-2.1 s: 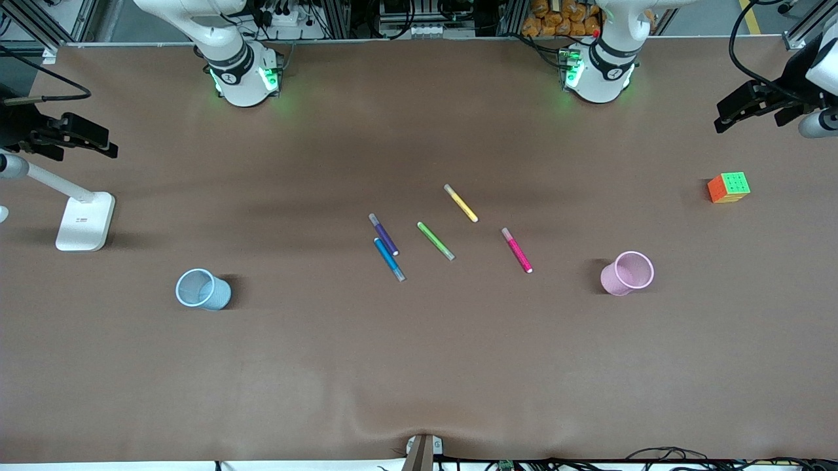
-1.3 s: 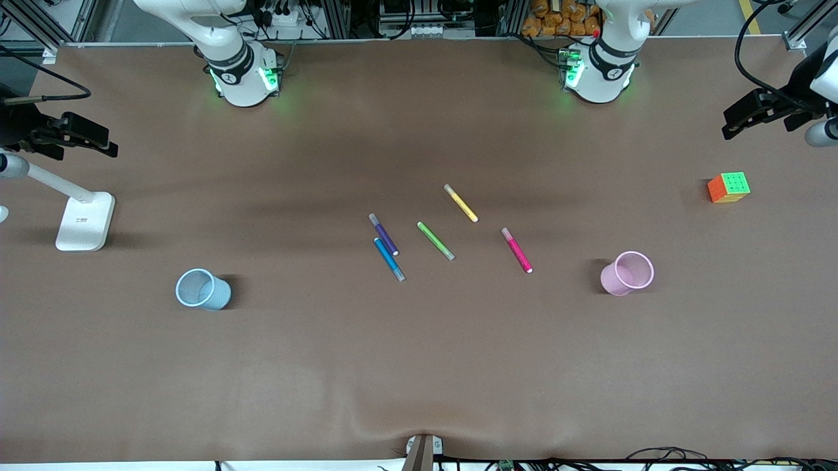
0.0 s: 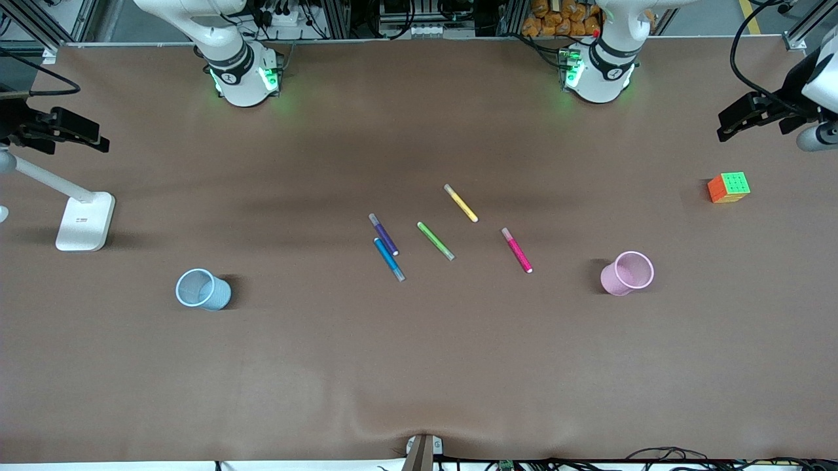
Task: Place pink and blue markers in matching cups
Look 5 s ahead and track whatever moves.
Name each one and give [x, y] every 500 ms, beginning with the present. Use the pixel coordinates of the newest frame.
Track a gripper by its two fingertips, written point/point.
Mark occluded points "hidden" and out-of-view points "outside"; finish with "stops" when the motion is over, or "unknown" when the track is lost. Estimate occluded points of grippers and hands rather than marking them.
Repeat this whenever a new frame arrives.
robot's left gripper: [723, 139]/[781, 132] [720, 148]/[777, 140] [700, 161]/[754, 152] [648, 179]/[698, 169] [596, 188]/[641, 173] [568, 196]/[609, 178] [540, 212]/[577, 191] [510, 225]/[540, 203] [499, 229]/[527, 208] [498, 234]/[520, 218] [497, 234]/[516, 220]
robot's right gripper: [57, 149]/[107, 147] [53, 153]/[104, 150] [64, 157]/[116, 152] [56, 153]/[106, 151] [39, 151]/[88, 151] [32, 151]/[80, 153] [64, 169]/[112, 165] [134, 205]/[182, 187] [248, 250]/[290, 225] [314, 264]/[349, 239] [368, 262]/[398, 237]

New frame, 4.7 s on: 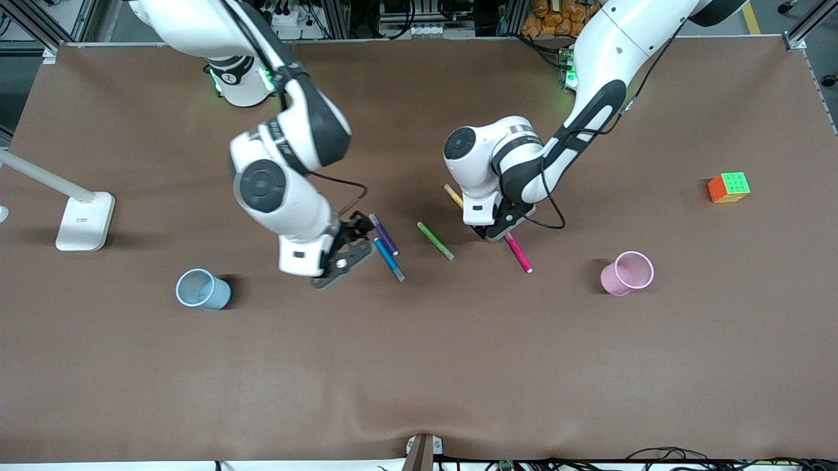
pink marker: [517, 250] [517, 250] [517, 250] [517, 250] [518, 250] [521, 253] [528, 259] [541, 263] [555, 267] [566, 272] [583, 275]
robot's left gripper: [497, 236]/[517, 220] [499, 235]/[516, 222] [501, 237]/[516, 226] [501, 237]/[515, 227] [504, 236]/[510, 231] [507, 237]/[512, 233] [511, 243]/[515, 239] [526, 249]/[530, 244] [534, 251]/[537, 246] [547, 253]/[550, 248] [560, 257]/[562, 251]
robot's right gripper: [331, 264]/[364, 239] [373, 266]/[403, 242] [375, 279]/[404, 257] [381, 282]/[408, 260] [384, 283]/[411, 262] [384, 283]/[411, 262] [385, 283]/[412, 263] [386, 282]/[413, 262] [386, 282]/[413, 262] [388, 281]/[410, 265] [396, 278]/[401, 275]

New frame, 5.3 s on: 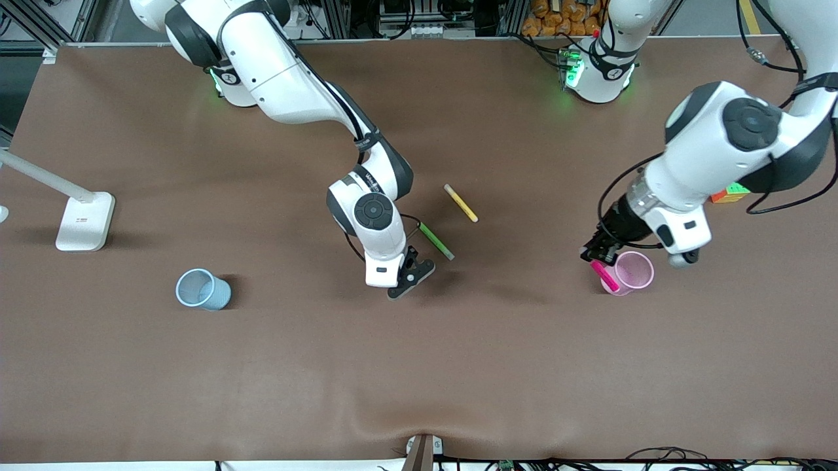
pink marker: [604, 275] [616, 267] [628, 260] [636, 255] [637, 252] [636, 253] [633, 255] [631, 256] [634, 262] [637, 268] [639, 272]
blue marker: hidden hidden hidden hidden [238, 345] [233, 331] [227, 315] [221, 298] [216, 294] [211, 289] [207, 285]
robot's left gripper: [587, 257]/[588, 250] [603, 255]/[605, 248] [629, 244]/[631, 238] [636, 237]/[637, 231] [643, 239]/[644, 233] [646, 242]/[646, 236] [644, 244]/[645, 238] [641, 248]/[641, 242] [646, 251]/[646, 245] [647, 256]/[648, 241] [663, 267]/[664, 230]
robot's right gripper: [395, 280]/[400, 277] [395, 292]/[400, 288] [372, 313]/[377, 309] [311, 335]/[317, 331] [246, 356]/[252, 350] [257, 345]/[262, 338] [246, 328]/[250, 321] [232, 309]/[236, 302] [225, 300]/[228, 293] [220, 292]/[223, 285] [220, 288]/[222, 281]

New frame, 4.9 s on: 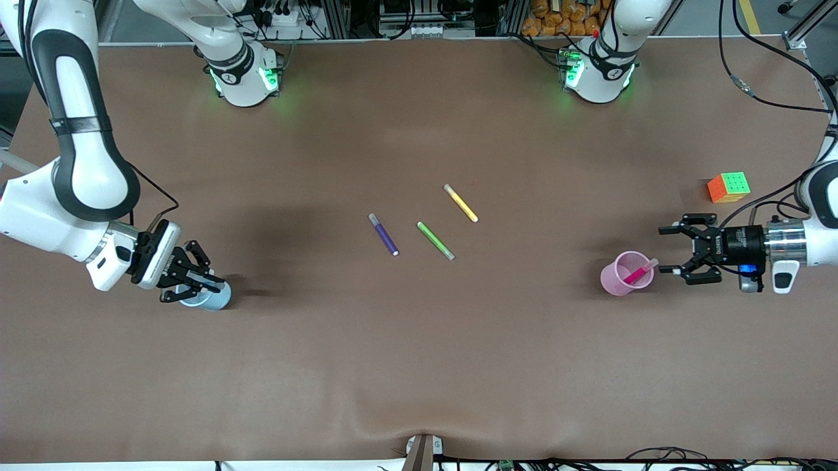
robot's left gripper: [660, 267]/[660, 232] [683, 261]/[685, 223] [702, 243]/[709, 206] [703, 219]/[724, 184] [711, 209]/[752, 184] [738, 199]/[791, 181] [740, 196]/[796, 177] [742, 196]/[799, 180] [732, 198]/[790, 179] [733, 187]/[787, 167] [723, 173]/[773, 153]
robot's right gripper: [219, 290]/[222, 283] [218, 285]/[221, 279] [213, 285]/[216, 278] [215, 289]/[217, 282] [205, 290]/[208, 283] [213, 292]/[215, 285] [203, 289]/[205, 282] [192, 300]/[204, 267] [176, 310]/[189, 269] [170, 306]/[182, 265] [154, 292]/[172, 254]

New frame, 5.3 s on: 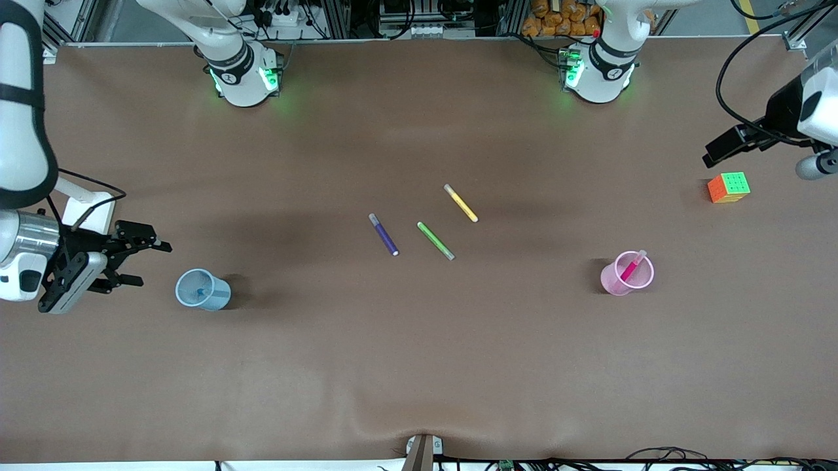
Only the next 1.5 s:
robot's left gripper: [710, 164]/[759, 148] [716, 155]/[767, 142] [714, 143]/[767, 135] [719, 127]/[774, 122]
robot's right gripper: [142, 280]/[169, 249] [126, 253]/[170, 237] [75, 228]/[125, 224] [45, 198]/[96, 200]

